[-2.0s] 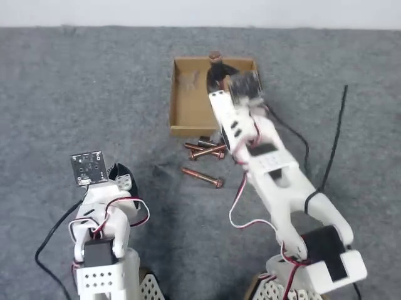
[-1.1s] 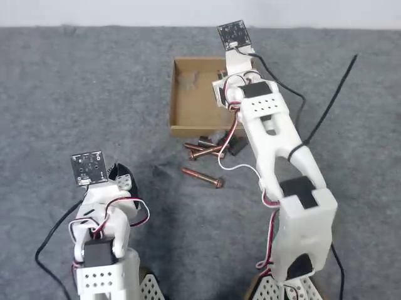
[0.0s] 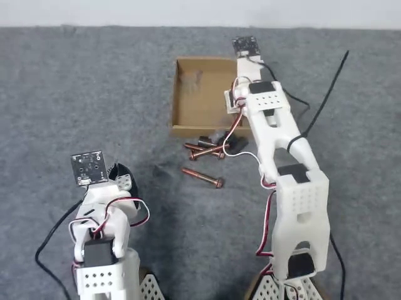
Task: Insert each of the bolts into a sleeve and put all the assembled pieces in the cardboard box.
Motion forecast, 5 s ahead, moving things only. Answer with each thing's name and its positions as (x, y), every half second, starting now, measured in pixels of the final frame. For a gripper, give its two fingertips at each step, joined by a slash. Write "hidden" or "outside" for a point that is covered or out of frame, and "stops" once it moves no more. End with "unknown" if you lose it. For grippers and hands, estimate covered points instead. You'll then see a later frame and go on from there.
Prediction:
black sleeve: (238, 146) (238, 146) (238, 146) (238, 146) (238, 146) (238, 146) (237, 146) (240, 152) (246, 167) (264, 183) (276, 192)
right gripper: (231, 103)/(244, 102) (242, 109)/(257, 107) (246, 142)/(260, 142) (231, 157)/(245, 157) (232, 154)/(247, 152) (233, 154)/(247, 151) (232, 151)/(245, 148) (235, 154)/(245, 153) (241, 166)/(252, 166) (258, 182)/(269, 181) (270, 190)/(282, 190)

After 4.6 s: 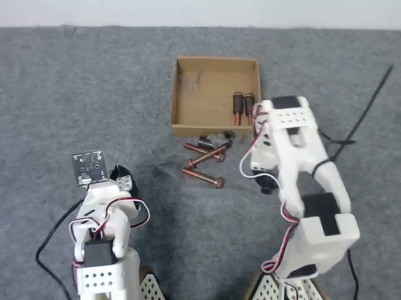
black sleeve: (267, 186) (278, 193) (289, 200) (294, 202) (294, 202) (294, 201) hidden hidden hidden hidden hidden
left gripper: (115, 166)/(120, 166) (115, 166)/(120, 166) (115, 166)/(120, 166) (115, 166)/(120, 166) (115, 166)/(120, 166) (115, 166)/(120, 166) (115, 166)/(120, 166) (114, 169)/(118, 169) (106, 157)/(111, 157) (109, 145)/(115, 147) (139, 153)/(144, 162)
right gripper: (261, 185)/(273, 184) (273, 191)/(284, 191) (284, 197)/(295, 198) (288, 200)/(300, 201) (289, 200)/(300, 201) (289, 199)/(300, 200) stops

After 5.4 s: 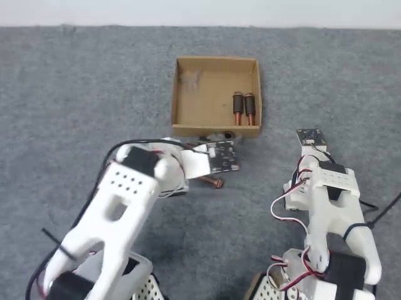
copper bolt: (203, 178) (203, 178) hidden hidden hidden (197, 189) (169, 185) (143, 178) stops
left gripper: (174, 172)/(176, 187) (192, 173)/(192, 190) (203, 172)/(202, 189) (208, 172)/(208, 184) (208, 173)/(212, 181) (202, 175)/(209, 181) (168, 173)/(176, 176) (139, 166)/(148, 167) stops

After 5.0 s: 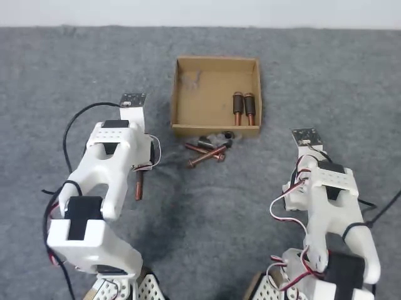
copper bolt: (140, 178) (140, 180) (139, 179) (139, 179) (139, 179) (139, 177) (139, 173) (142, 151) hidden hidden (179, 94)
black sleeve: hidden hidden hidden (273, 124) (271, 102) (272, 105) (274, 127) (274, 136) (261, 139) (227, 147) (197, 155)
left gripper: (137, 166)/(146, 167) (136, 169)/(145, 169) (135, 168)/(144, 169) (135, 168)/(144, 169) (135, 168)/(144, 169) (135, 167)/(144, 167) (135, 163)/(144, 163) (139, 140)/(148, 140) (157, 109)/(166, 110) (173, 91)/(182, 93) (174, 85)/(183, 87)
right gripper: (291, 197)/(302, 198) (289, 190)/(300, 191) (278, 157)/(289, 155) (268, 125)/(279, 123) (265, 103)/(277, 102) (266, 105)/(278, 105) (267, 127)/(280, 127) (268, 137)/(280, 137) (255, 140)/(268, 139) (221, 150)/(234, 146) (192, 159)/(203, 153)

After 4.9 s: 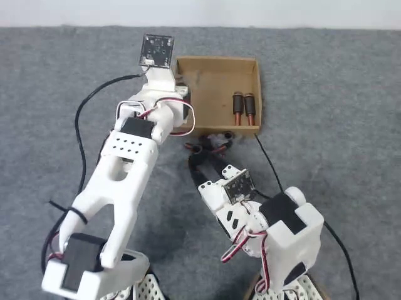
copper bolt: (179, 93) (179, 96) (176, 99) (177, 103) (181, 109) (182, 111) (184, 116) (185, 121) (187, 127) (188, 133) (191, 140)
left gripper: (174, 85)/(183, 86) (175, 87)/(184, 88) (171, 90)/(180, 92) (172, 96)/(181, 97) (176, 102)/(185, 103) (177, 104)/(187, 105) (179, 109)/(189, 110) (180, 114)/(189, 115) (181, 120)/(190, 121) (183, 127)/(192, 129) (186, 134)/(195, 136)

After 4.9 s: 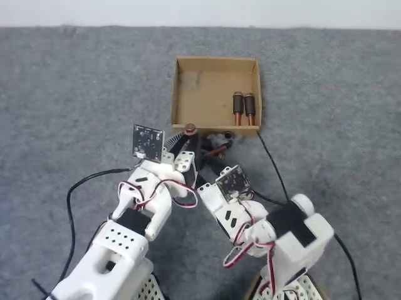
copper bolt: (190, 139) (192, 143) (193, 150) (198, 158) (202, 158) (204, 156) (216, 128) (230, 94) (228, 99) (224, 104) (217, 113)
black sleeve: (195, 157) (196, 159) (196, 159) (199, 159) (202, 157) (204, 154) (215, 127) (229, 92) hidden hidden (214, 110)
left gripper: (185, 133)/(195, 135) (186, 137)/(196, 139) (187, 144)/(196, 146) (192, 153)/(201, 156) (190, 153)/(204, 159) (170, 144)/(186, 146) (145, 147)/(156, 148) (118, 154)/(123, 154) stops
right gripper: (190, 161)/(201, 155) (191, 163)/(202, 157) (191, 164)/(202, 157) (195, 163)/(205, 156) (198, 161)/(208, 155) (199, 158)/(210, 153) (210, 129)/(221, 126) (224, 94)/(235, 92) (222, 97)/(233, 95) (220, 101)/(232, 98) (222, 104)/(240, 101)

